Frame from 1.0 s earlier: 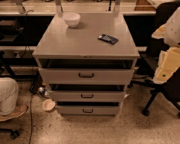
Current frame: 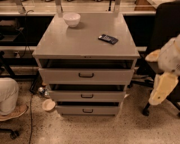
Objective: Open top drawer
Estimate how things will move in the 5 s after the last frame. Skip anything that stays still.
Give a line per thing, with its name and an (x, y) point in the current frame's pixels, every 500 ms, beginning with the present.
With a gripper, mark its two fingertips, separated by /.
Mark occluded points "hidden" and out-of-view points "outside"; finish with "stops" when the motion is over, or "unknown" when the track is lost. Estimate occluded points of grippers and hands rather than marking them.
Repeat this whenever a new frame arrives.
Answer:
robot gripper: (146, 59)/(151, 103) (136, 70)/(138, 109) (128, 72)/(129, 108) (121, 70)/(122, 105) (114, 68)/(115, 101) (107, 65)/(108, 96) (103, 63)/(103, 91) (100, 63)/(100, 89) (98, 67)/(97, 87) (98, 69)/(97, 82) (98, 72)/(98, 81)

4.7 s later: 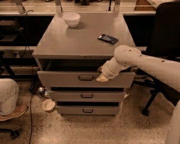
gray drawer with black handle: (86, 71) (86, 73) (86, 74) (86, 75) (86, 77) (86, 80) (86, 82) (85, 85) (85, 86) stops
robot gripper: (98, 70)/(97, 80) (98, 73)/(98, 81) (99, 75)/(99, 83) (100, 77)/(100, 85) (101, 80)/(100, 88) (101, 85)/(101, 93) (102, 90)/(101, 99) (102, 94)/(101, 104) (103, 97)/(101, 107) (103, 98)/(101, 109) (103, 98)/(101, 109)

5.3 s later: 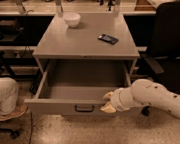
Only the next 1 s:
robot gripper: (103, 98)/(101, 109) (106, 94)/(101, 113) (114, 81)/(107, 117)

